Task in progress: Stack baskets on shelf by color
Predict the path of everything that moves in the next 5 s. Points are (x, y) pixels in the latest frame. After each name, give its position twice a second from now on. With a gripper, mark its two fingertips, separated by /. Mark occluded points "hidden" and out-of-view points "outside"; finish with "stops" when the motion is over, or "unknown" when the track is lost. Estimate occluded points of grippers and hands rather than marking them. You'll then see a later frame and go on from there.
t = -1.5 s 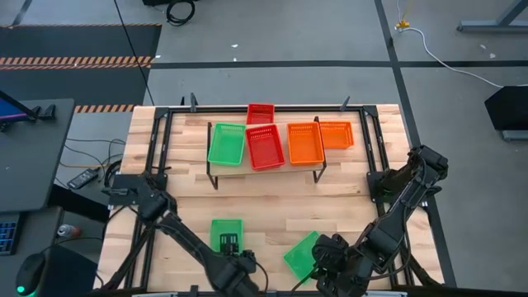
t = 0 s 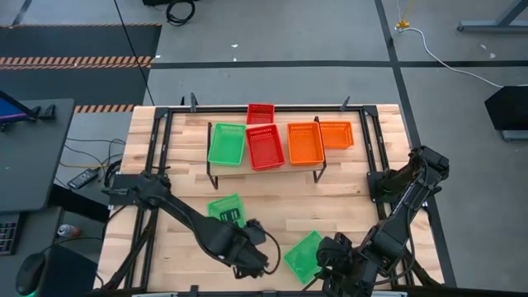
green plastic basket: (227, 213) (231, 192) (235, 171) (239, 150) (224, 137) (225, 133) (226, 136) stops
robot's left gripper: (244, 242)/(244, 242) (242, 223)/(242, 223) (239, 208)/(239, 208) (244, 179)/(244, 180) (227, 159)/(227, 160) (226, 158)/(226, 158) (232, 158)/(232, 159) (232, 158)/(231, 164) (226, 154)/(226, 161) (223, 157)/(223, 158) (223, 155)/(223, 156)
robot's right gripper: (315, 276)/(319, 266) (313, 273)/(316, 262) (309, 268)/(312, 258) (306, 265)/(310, 255) stops

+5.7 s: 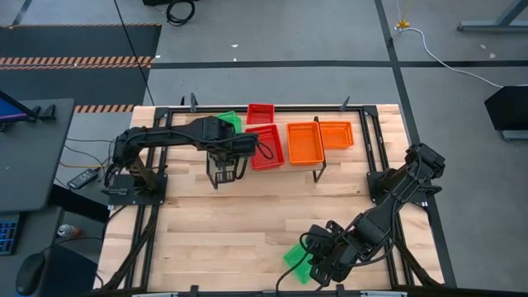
green plastic basket: (226, 132) (231, 134) (234, 134) (226, 133) (226, 139) stops
robot's left gripper: (227, 157)/(227, 159) (232, 157)/(232, 158) (233, 155)/(233, 155) (225, 151)/(225, 152) (223, 154)/(223, 158) (223, 154)/(224, 159) (250, 142)/(252, 147) (275, 128)/(277, 133) (287, 113)/(288, 117) (286, 98)/(288, 101) (284, 114)/(284, 118)
robot's right gripper: (309, 263)/(313, 253) (309, 262)/(313, 252) (310, 263)/(313, 253) (311, 262)/(314, 252) (309, 260)/(313, 250) (308, 229)/(312, 221) (337, 149)/(346, 146) (341, 141)/(351, 140) (344, 131)/(354, 132) (338, 133)/(347, 133) (336, 141)/(341, 141)

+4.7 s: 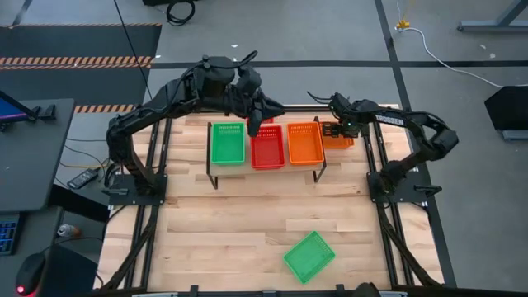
orange plastic basket: (333, 134) (333, 134) (333, 134) (333, 134) (334, 135) (335, 134) (337, 131) (340, 128) stops
robot's left gripper: (285, 107)/(286, 111) (281, 116)/(282, 119) (280, 115)/(282, 118) (278, 119)/(279, 122) (265, 114)/(265, 116) (263, 115)/(264, 117) (263, 115)/(264, 117) (261, 126)/(261, 129) (261, 125)/(262, 127) (261, 123)/(262, 126) (263, 121)/(264, 124)
robot's right gripper: (335, 136)/(344, 136) (334, 132)/(335, 132) (337, 115)/(337, 115) (335, 139)/(343, 136) (334, 150)/(340, 142) (335, 150)/(339, 141) (339, 151)/(345, 144) (341, 140)/(342, 140) (326, 128)/(335, 126) (343, 133)/(348, 125) (352, 149)/(355, 141)

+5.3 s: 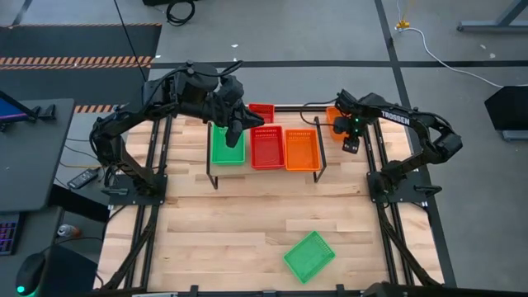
orange plastic basket: (341, 123) (342, 122) (342, 123) (342, 123) (346, 126) (346, 109) (337, 88) (323, 118) (310, 135) (305, 145) (306, 142)
robot's left gripper: (264, 120)/(264, 123) (264, 120)/(264, 123) (264, 121)/(264, 124) (264, 121)/(264, 123) (264, 126)/(265, 128) (265, 125)/(265, 128) (262, 109)/(263, 111) (261, 98)/(262, 100) (264, 106)/(265, 108) (266, 122)/(267, 125) (270, 134)/(270, 137)
robot's right gripper: (348, 145)/(351, 138) (347, 143)/(349, 135) (345, 141)/(347, 133) (342, 143)/(344, 135) (344, 141)/(344, 140) (340, 123)/(340, 123) (332, 101)/(332, 101) (321, 133)/(321, 133) (313, 152)/(313, 152) (305, 165)/(305, 165) (298, 163)/(298, 163)

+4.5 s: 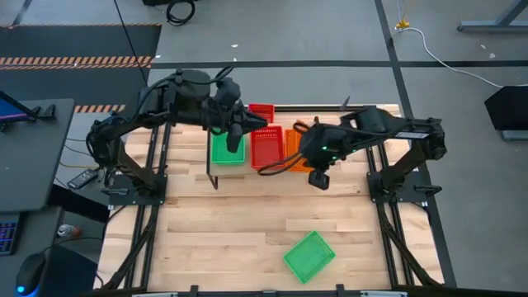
robot's left gripper: (266, 122)/(267, 125) (270, 134)/(270, 137) (268, 136)/(269, 139) (269, 135)/(269, 138) (269, 136)/(269, 139) (268, 136)/(269, 139) (268, 137)/(269, 139) (267, 138)/(268, 141) (267, 138)/(268, 141) (266, 159)/(266, 163) (268, 175)/(267, 179)
robot's right gripper: (305, 165)/(305, 165) (298, 163)/(298, 163) (304, 160)/(304, 160) (305, 164)/(305, 164) (307, 169)/(307, 168) (306, 161)/(306, 161) (307, 163)/(307, 158) (307, 166)/(308, 159) (312, 181)/(315, 175) (311, 209)/(316, 204) (314, 233)/(319, 227)

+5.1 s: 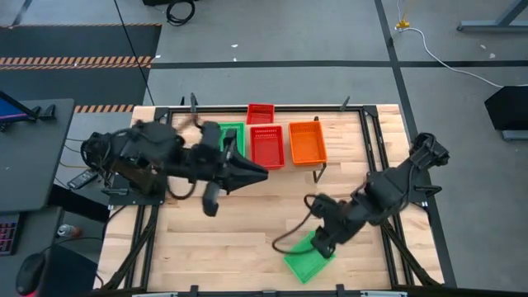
robot's left gripper: (268, 174)/(268, 178) (259, 191)/(258, 196) (271, 220)/(271, 225) (275, 217)/(275, 221) (275, 215)/(274, 219) (275, 215)/(274, 219) (274, 216)/(274, 220) (274, 216)/(274, 220) (274, 217)/(274, 221) stops
robot's right gripper: (315, 241)/(319, 235) (323, 275)/(327, 268) (317, 281)/(322, 276) (314, 278)/(318, 272) (309, 267)/(314, 262) (292, 281)/(297, 275) (295, 280)/(300, 274) (292, 273)/(297, 267) (287, 274)/(294, 266) (295, 272)/(298, 267) (299, 274)/(299, 274)

